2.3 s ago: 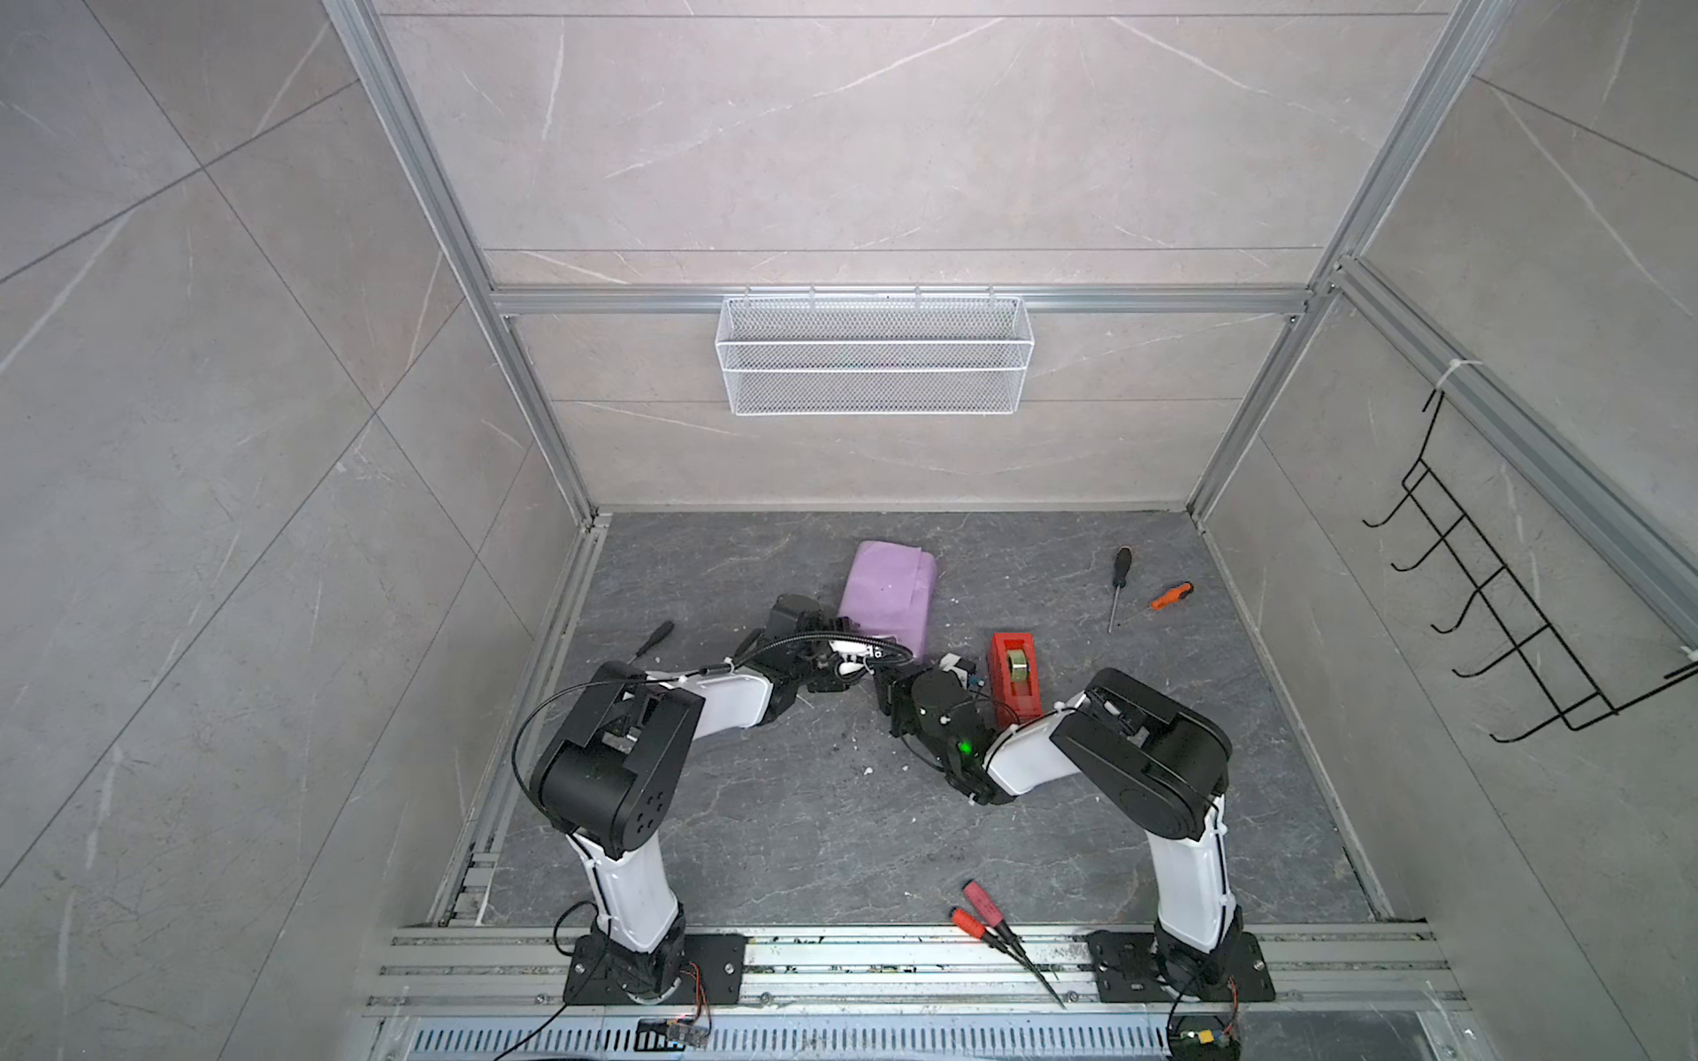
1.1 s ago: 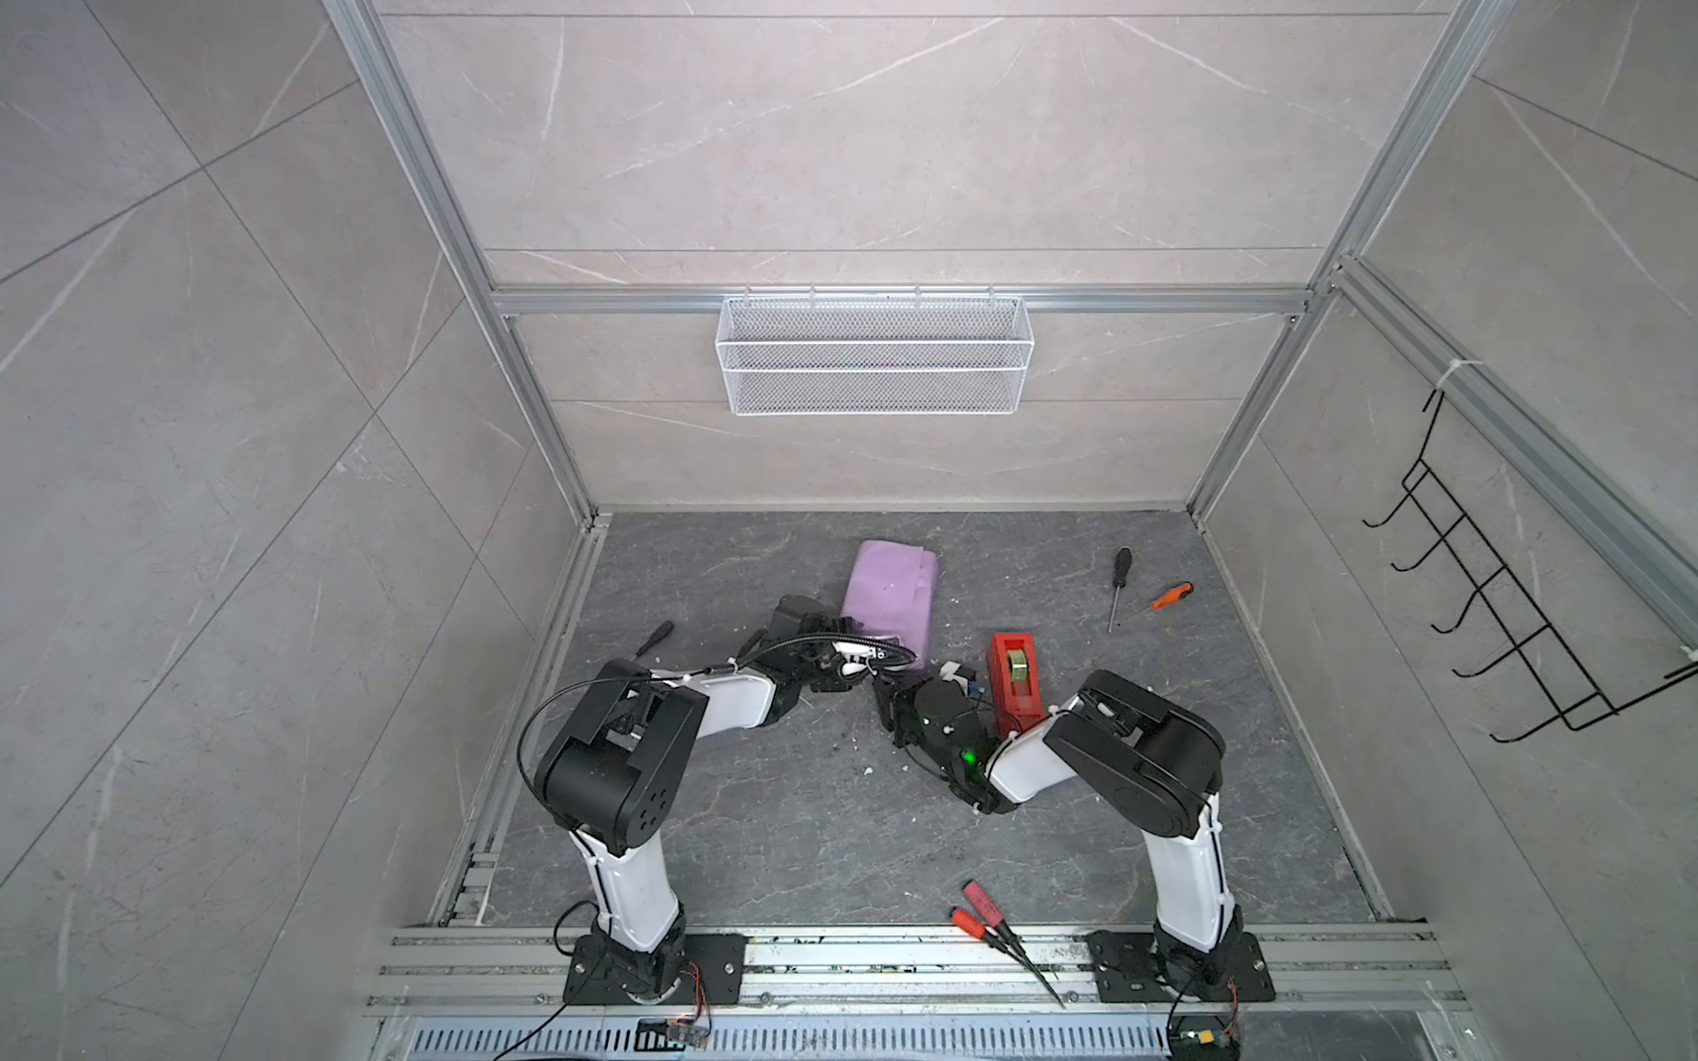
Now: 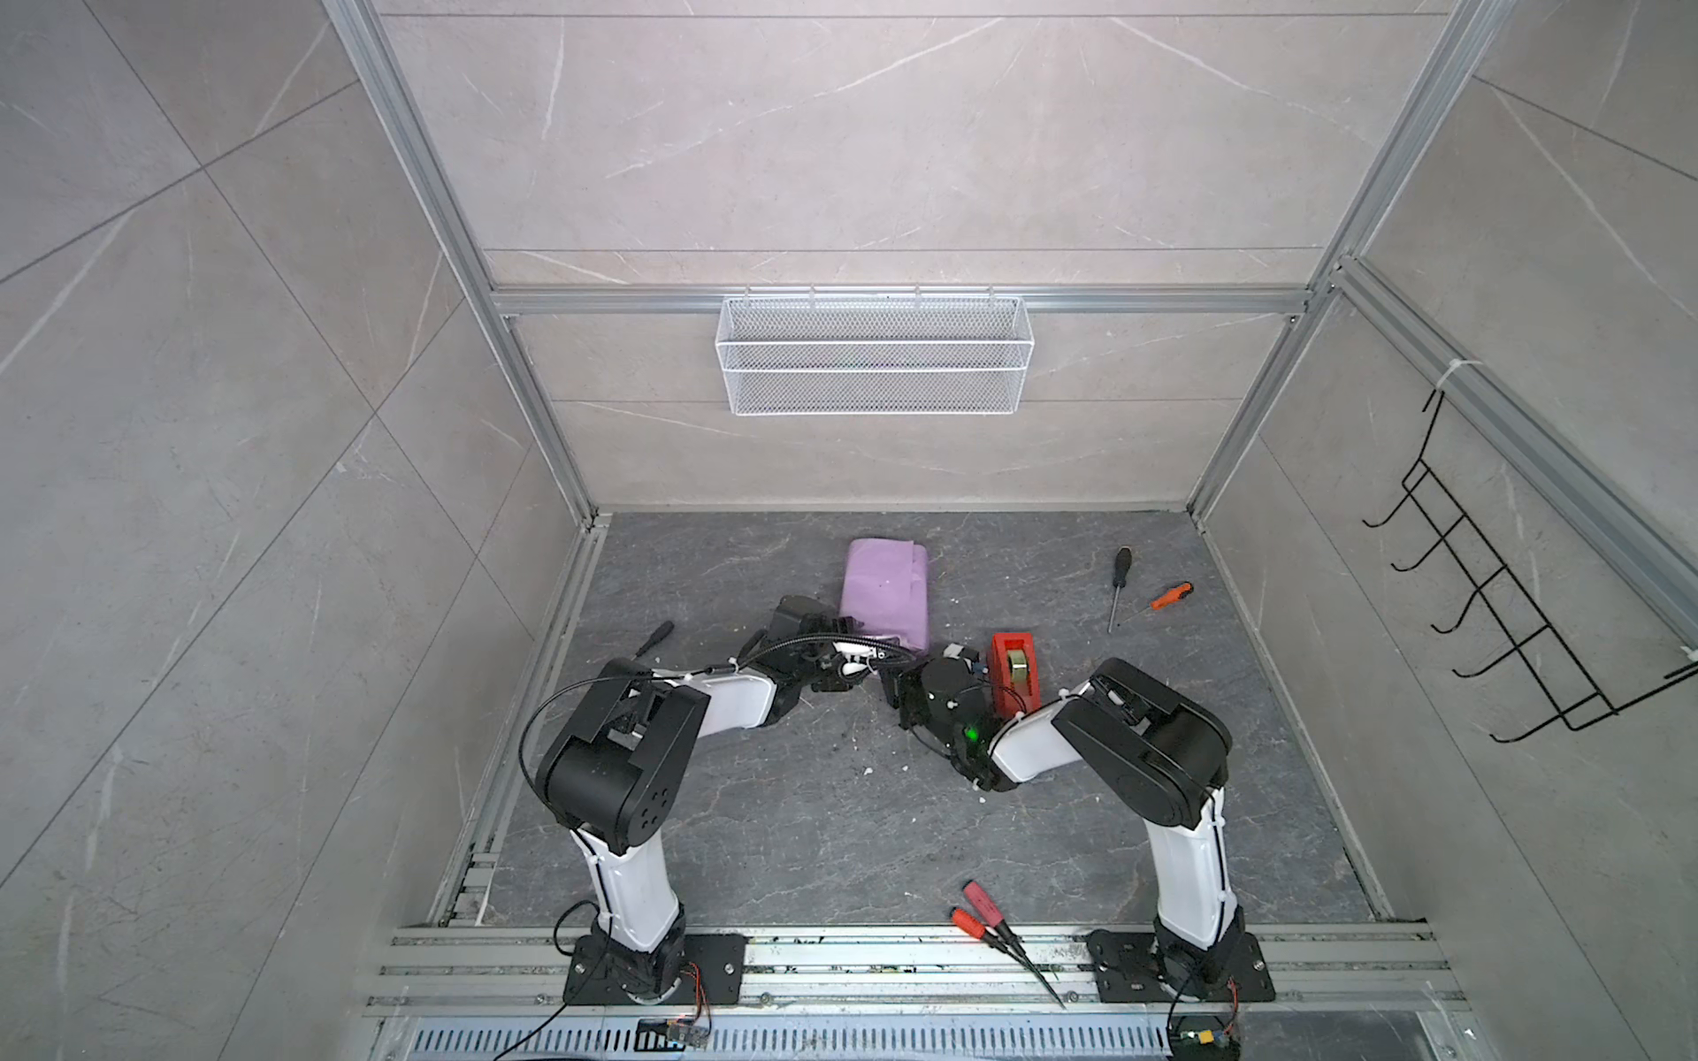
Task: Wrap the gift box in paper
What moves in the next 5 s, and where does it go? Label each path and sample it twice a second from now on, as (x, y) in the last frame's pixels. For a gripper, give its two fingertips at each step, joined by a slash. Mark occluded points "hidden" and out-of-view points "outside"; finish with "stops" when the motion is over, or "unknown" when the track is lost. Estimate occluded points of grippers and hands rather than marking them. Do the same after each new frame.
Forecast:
purple paper-wrapped gift box: (886, 607) (884, 612) (883, 615) (881, 615) (879, 627) (876, 641) stops
robot's left gripper: (863, 626)/(868, 659) (863, 625)/(870, 667) (854, 616)/(861, 668) (824, 542)/(856, 579) (821, 599)/(857, 605) (828, 655)/(851, 651) (808, 608)/(846, 626) (830, 614)/(856, 632) (835, 622)/(856, 637) (840, 607)/(863, 645) (866, 636)/(871, 696)
robot's right gripper: (881, 659)/(881, 659) (926, 636)/(928, 645) (954, 643)/(972, 658) (926, 627)/(945, 632) (917, 596)/(936, 603) (907, 633)/(925, 639) (934, 665)/(962, 659) (935, 756)/(933, 716) (920, 755)/(910, 723) (919, 708)/(929, 676) (905, 712)/(930, 687)

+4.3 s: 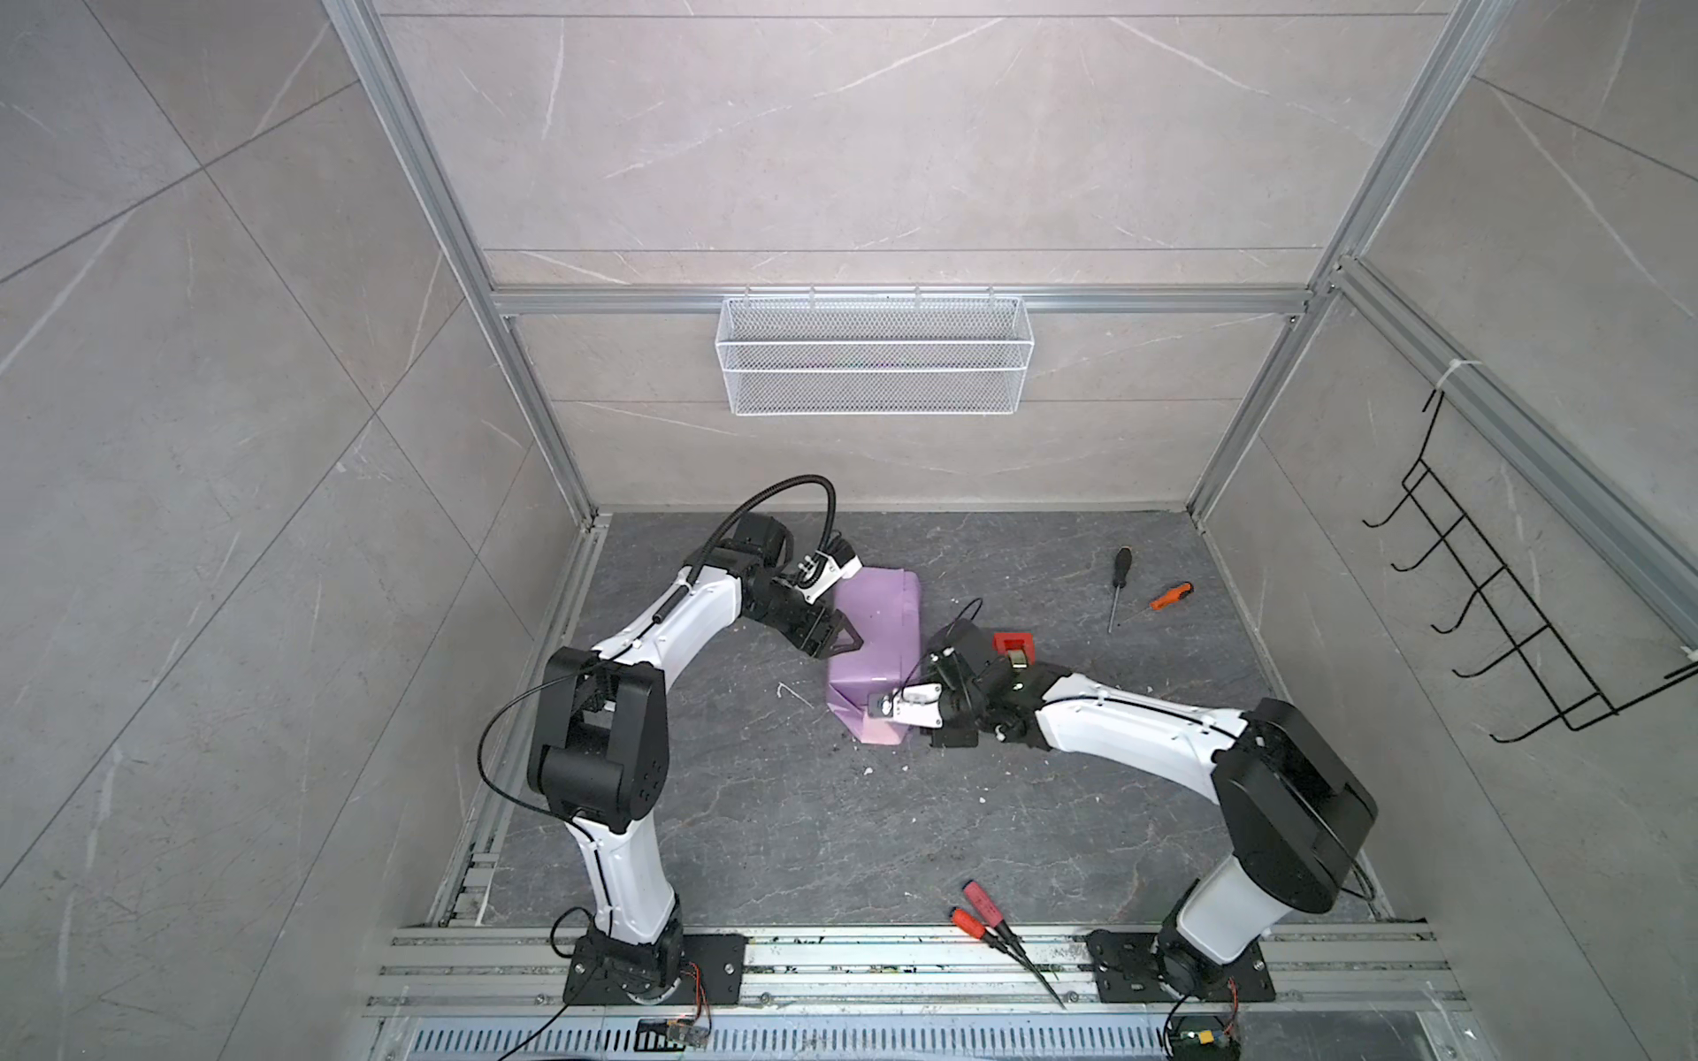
robot's left gripper: (835, 622)/(859, 643) (859, 629)/(869, 687) (879, 652)/(879, 708) (885, 660)/(883, 707) (888, 656)/(887, 687) (887, 651)/(885, 690) (843, 588)/(861, 635) (837, 602)/(857, 639) (839, 611)/(858, 648) (831, 600)/(855, 646) (825, 620)/(833, 677)
robot's right gripper: (918, 718)/(917, 698) (910, 712)/(932, 683) (899, 704)/(925, 682) (892, 693)/(918, 676) (891, 692)/(917, 677) (916, 699)/(944, 683) (927, 709)/(943, 675) (922, 759)/(917, 727) (904, 725)/(900, 709) (899, 716)/(899, 715) (896, 706)/(896, 705)

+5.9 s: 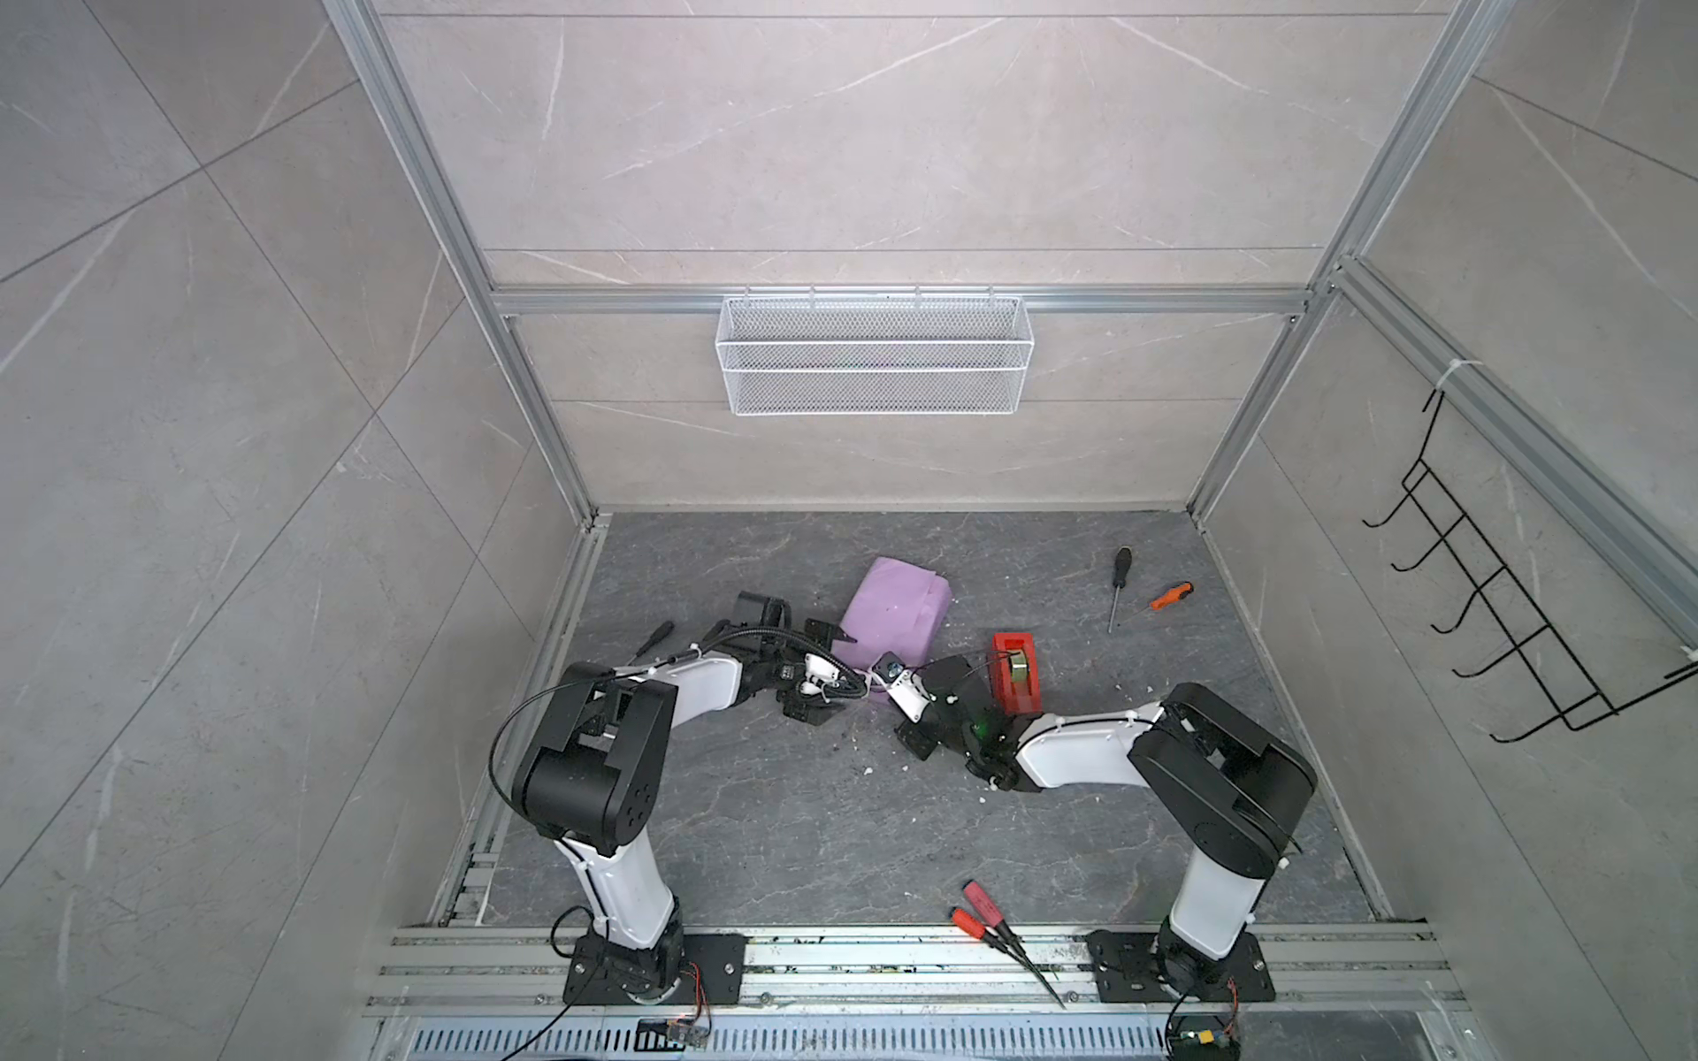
robot's left gripper: (853, 641)/(842, 704) (857, 642)/(852, 684) (860, 636)/(859, 673) stops
robot's right gripper: (891, 700)/(892, 699) (895, 696)/(896, 695) (903, 699)/(916, 689) (1038, 603)/(1105, 613) (1041, 686)/(1071, 702) (1022, 700)/(1042, 713) (1014, 694)/(1028, 705) (1007, 693)/(1016, 701) (1003, 691)/(1004, 692) (1004, 653)/(1005, 654) (1009, 658)/(1009, 659)

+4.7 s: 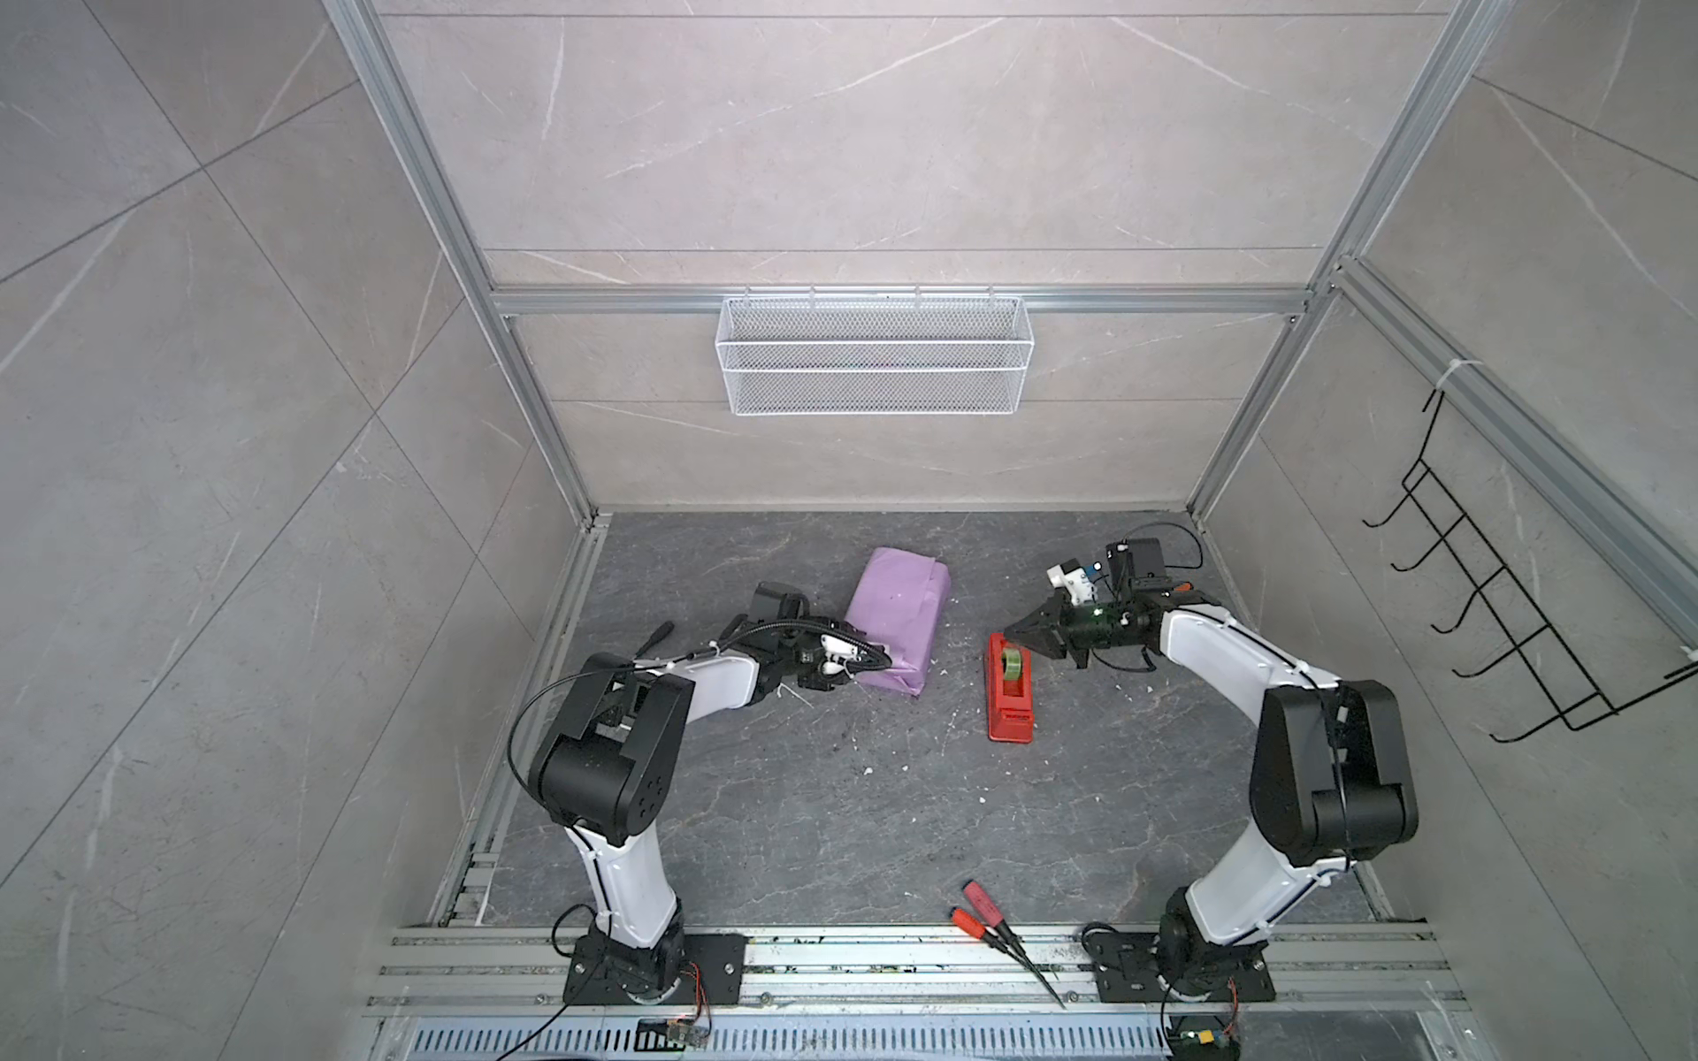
robot's right gripper: (1005, 634)/(1006, 635) (1012, 661)/(1012, 662) (1006, 719)/(1007, 719) (1007, 668)/(1008, 669) (1013, 667)/(1014, 668) (1017, 769)/(1017, 770) (1008, 779)/(1009, 780) (1008, 785)/(1009, 786) (984, 777)/(985, 778) (891, 660)/(892, 661) (867, 668)/(868, 668)

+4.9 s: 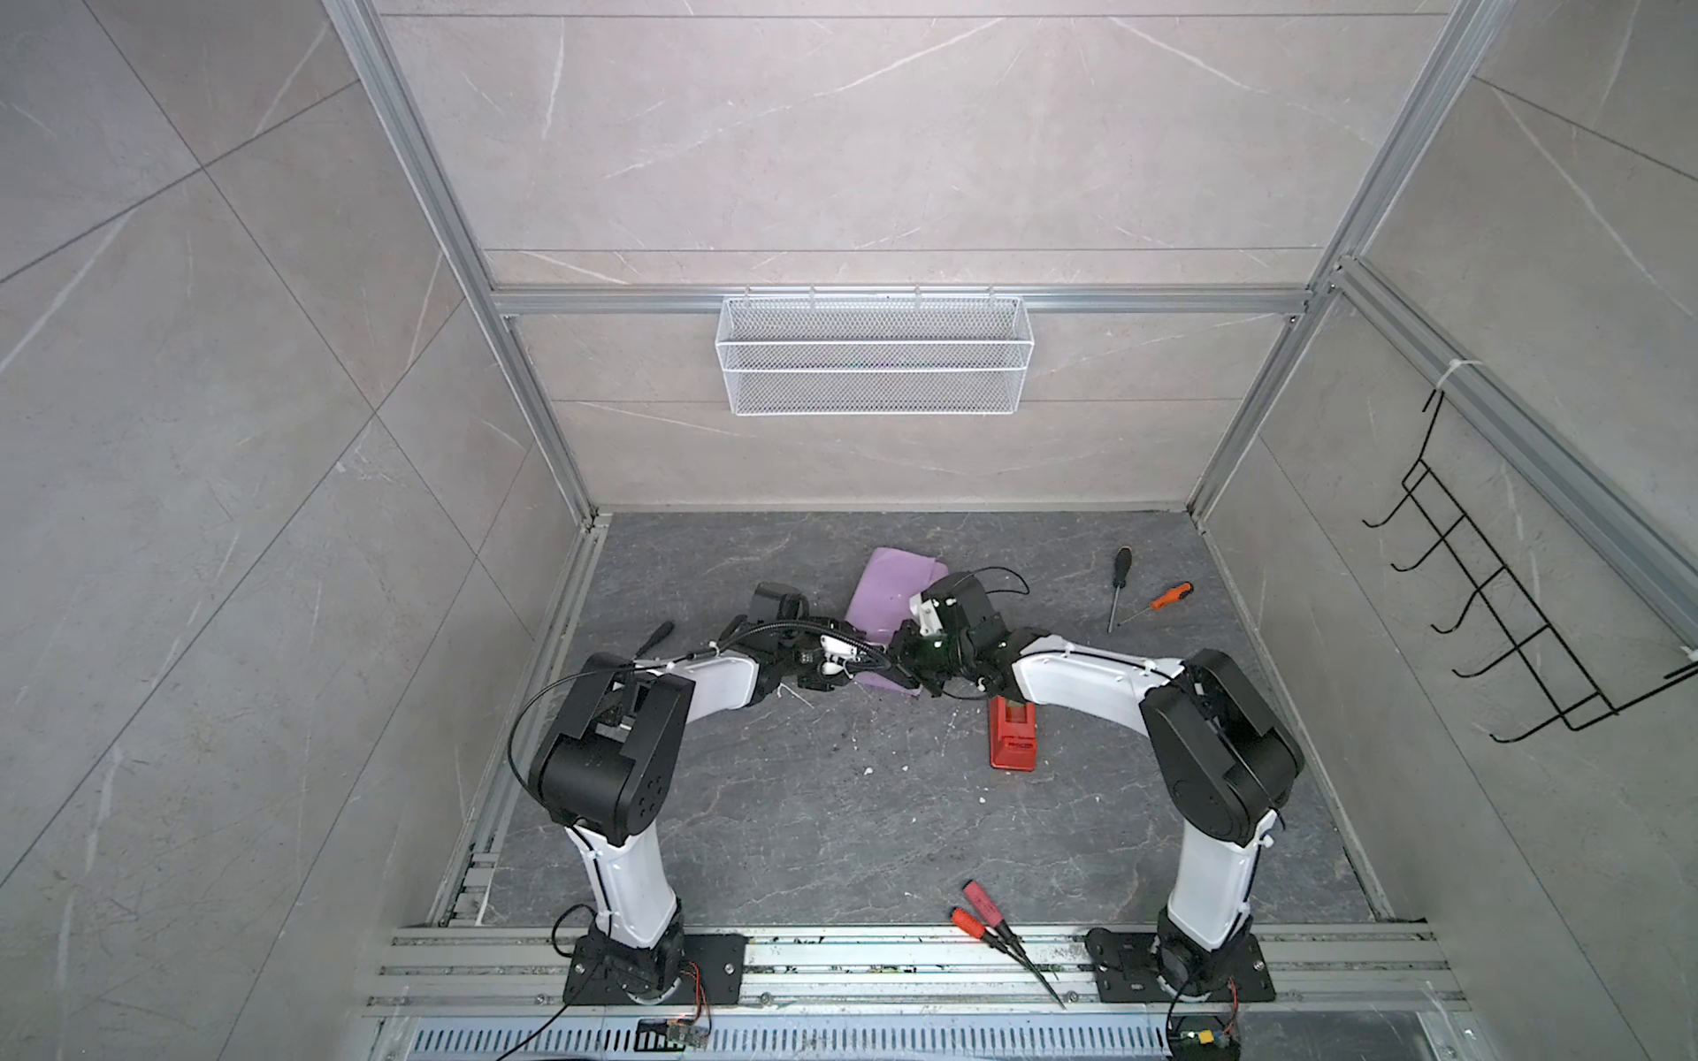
robot's left gripper: (863, 634)/(863, 664) (862, 634)/(862, 664) (856, 629)/(856, 659) (857, 629)/(857, 660) (857, 629)/(858, 660) (858, 630)/(858, 660) (858, 628)/(858, 659) (858, 628)/(859, 658) (857, 627)/(858, 657) (848, 611)/(857, 661) (803, 561)/(845, 591)
robot's right gripper: (868, 664)/(869, 664) (868, 671)/(868, 672) (867, 668)/(870, 670) (864, 673)/(874, 682) (883, 712)/(900, 727) (865, 669)/(866, 669) (874, 669)/(874, 670) (887, 682)/(887, 683) (870, 626)/(871, 626) (890, 604)/(901, 613) (907, 582)/(931, 599)

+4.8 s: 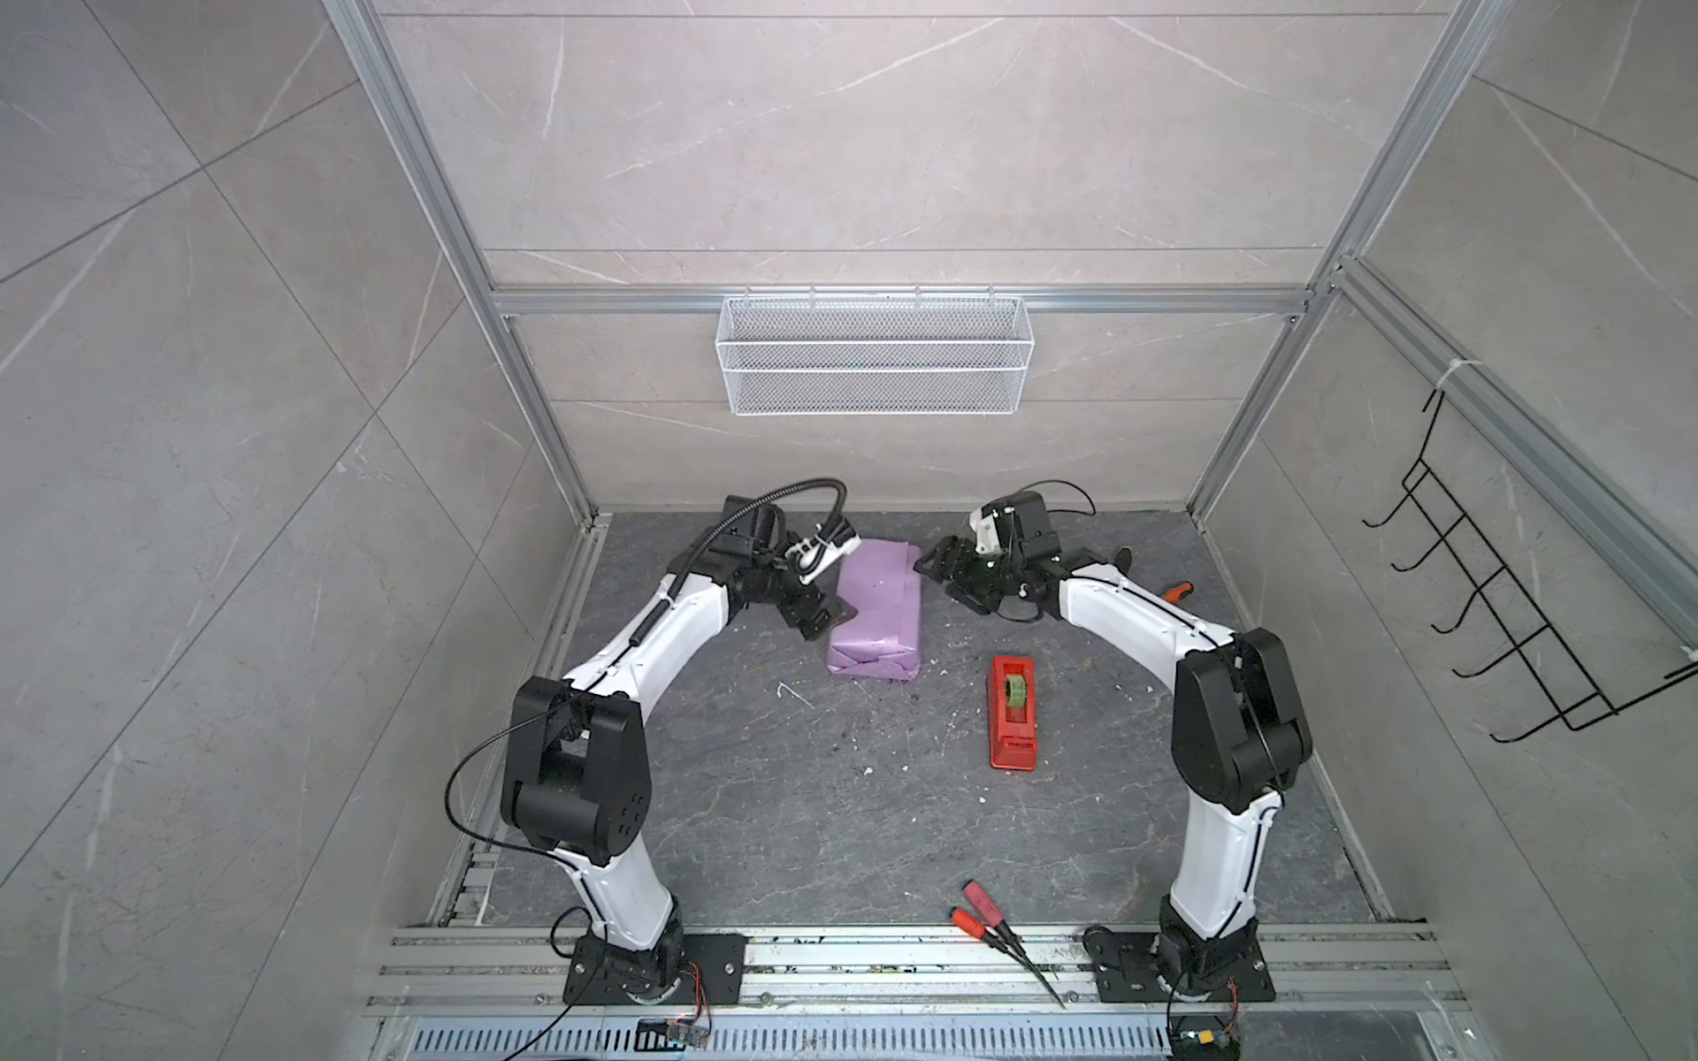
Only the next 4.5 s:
robot's left gripper: (819, 564)/(852, 612) (803, 593)/(848, 606) (812, 610)/(848, 613) (813, 620)/(845, 622) (815, 619)/(847, 623) (816, 619)/(848, 623) (815, 611)/(860, 616) (835, 607)/(874, 605) stops
robot's right gripper: (915, 567)/(945, 589) (889, 632)/(890, 632) (866, 644)/(867, 644) (864, 635)/(865, 636) (878, 653)/(878, 654) (870, 629)/(871, 630) (895, 615)/(901, 619) (897, 599)/(920, 616) (879, 603)/(905, 620) (877, 640)/(905, 647)

